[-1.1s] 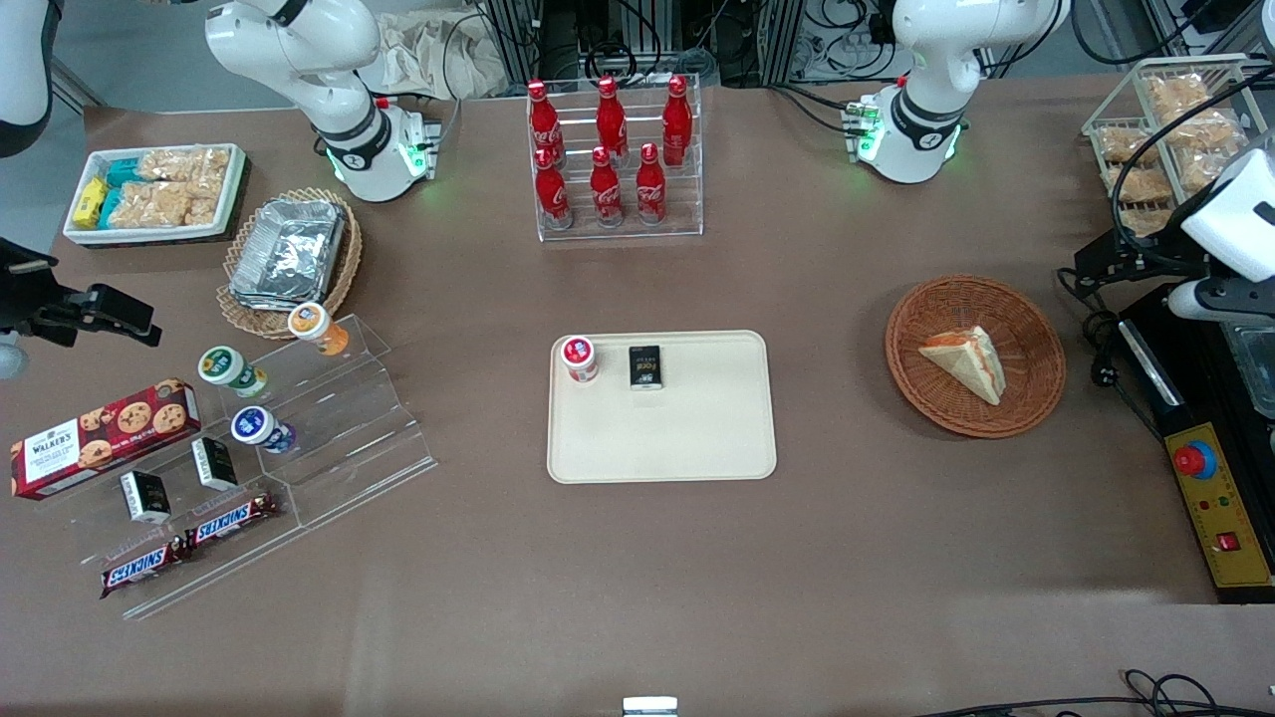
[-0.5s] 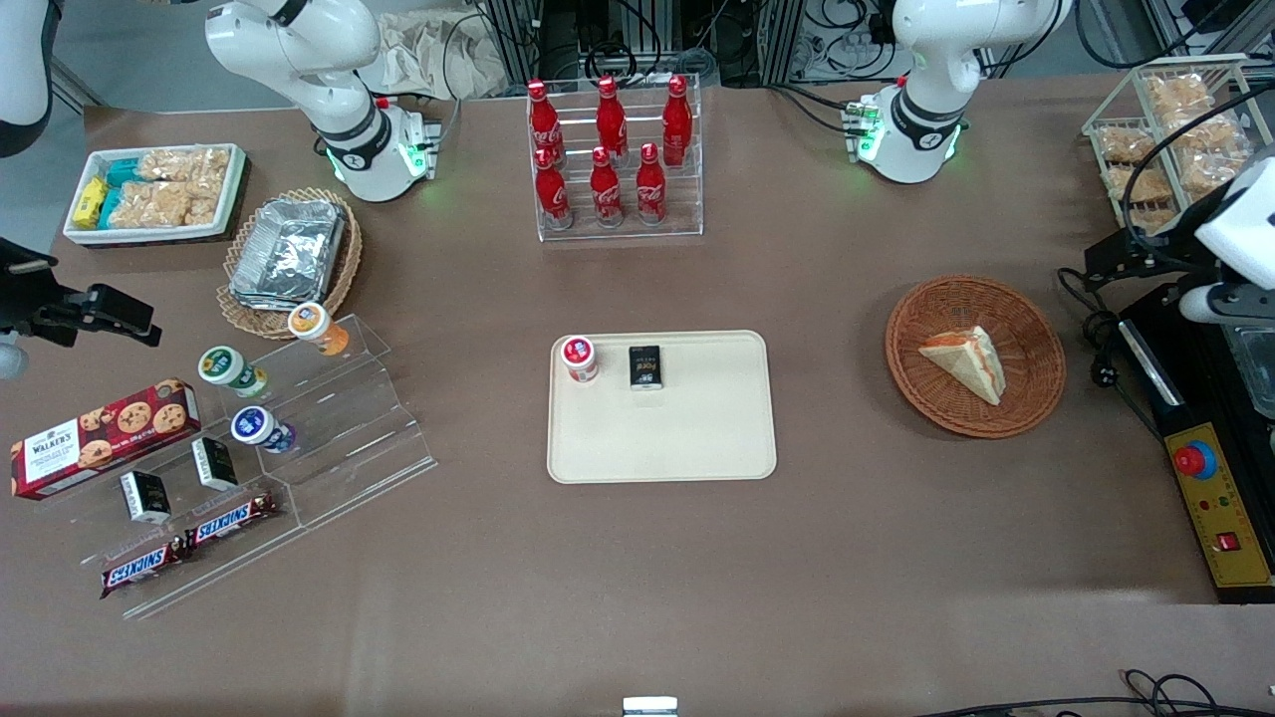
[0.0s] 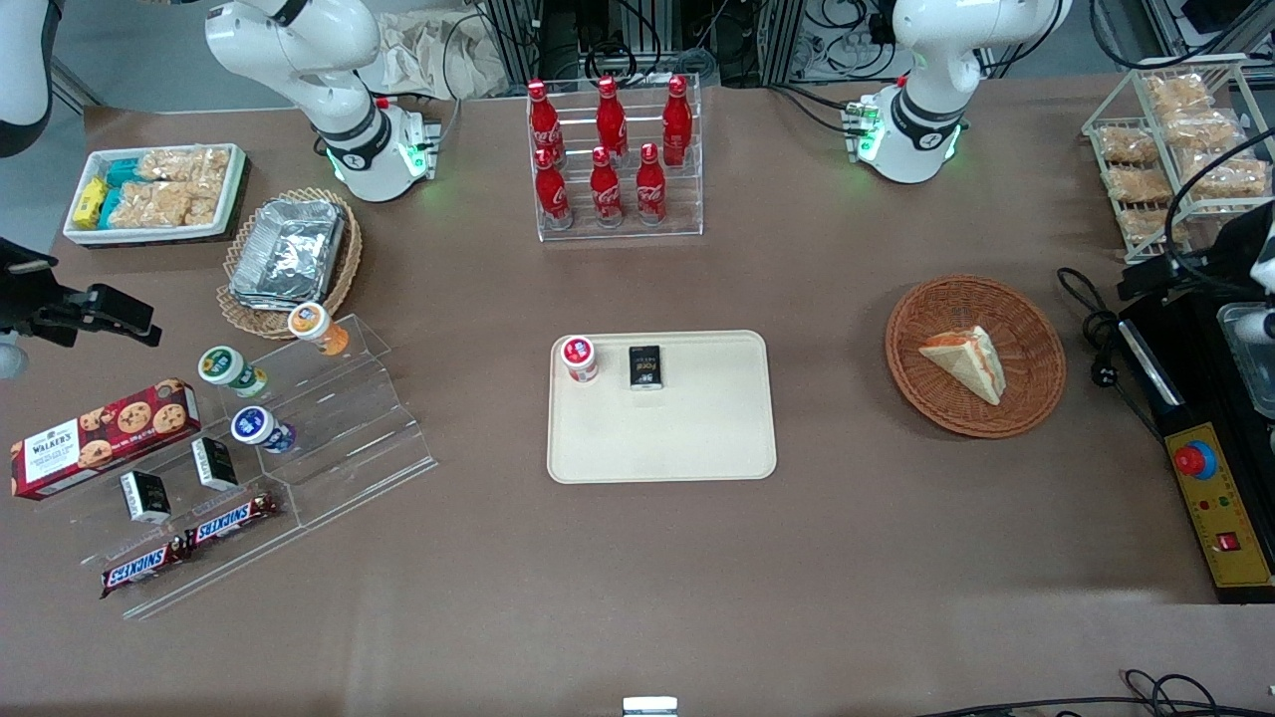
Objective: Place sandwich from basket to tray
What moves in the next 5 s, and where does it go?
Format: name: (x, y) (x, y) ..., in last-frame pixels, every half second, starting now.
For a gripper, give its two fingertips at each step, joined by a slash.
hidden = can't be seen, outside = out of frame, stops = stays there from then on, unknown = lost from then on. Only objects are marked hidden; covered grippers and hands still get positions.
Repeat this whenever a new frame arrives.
triangular sandwich: (968, 361) (968, 361) (968, 361) (968, 362) (968, 363) (969, 364) (1005, 356) (1040, 325) (952, 322) (833, 367) (790, 391)
gripper: (1122, 295)/(1196, 286) (1074, 327)/(1116, 290) (1000, 363)/(1029, 318) (975, 373)/(1002, 329) (963, 369)/(989, 327) (963, 364)/(975, 341) (997, 351)/(1003, 340) (1055, 312)/(1066, 303) (936, 285)/(951, 280) (824, 327)/(839, 325) (773, 374)/(786, 373)

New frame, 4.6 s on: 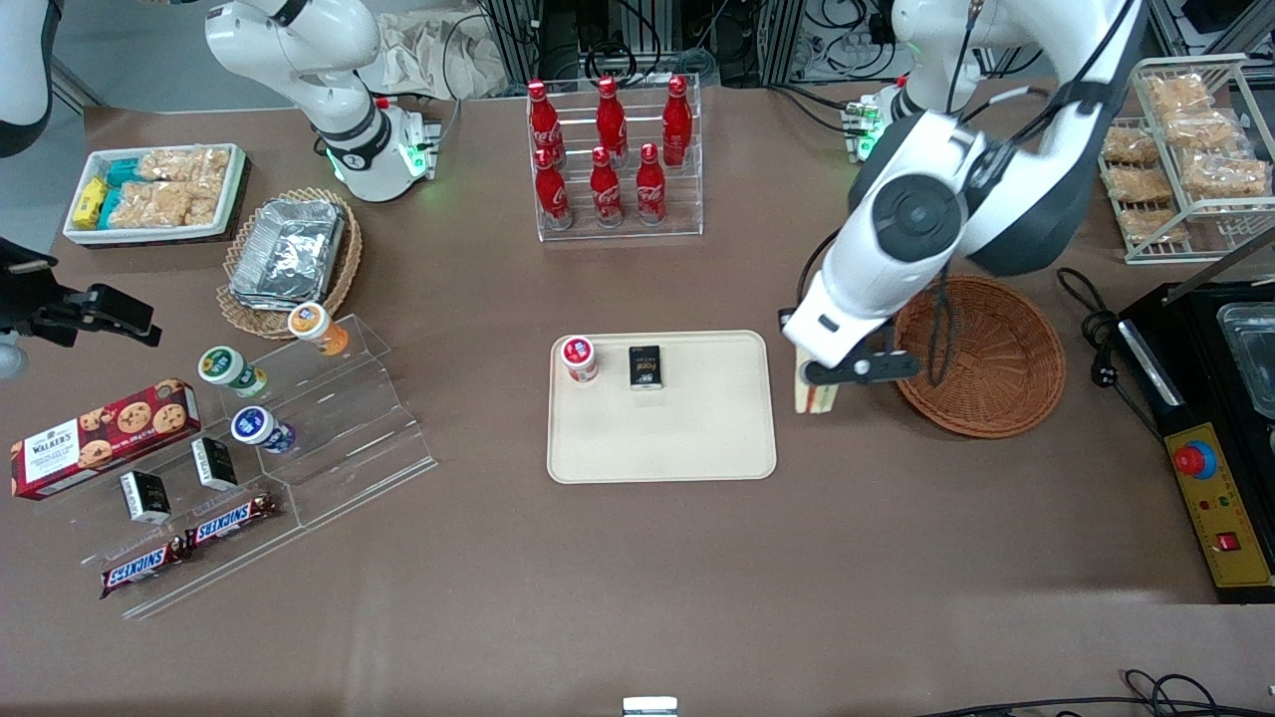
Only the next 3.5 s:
triangular sandwich: (815, 374) (786, 395) (756, 415) (749, 417) stops
gripper: (813, 336)/(827, 335) (770, 379)/(782, 379) (748, 392)/(760, 391) (737, 398)/(759, 397) (721, 413)/(776, 405) (788, 403)/(848, 377) (945, 325)/(1016, 300) (1044, 293)/(1122, 286)

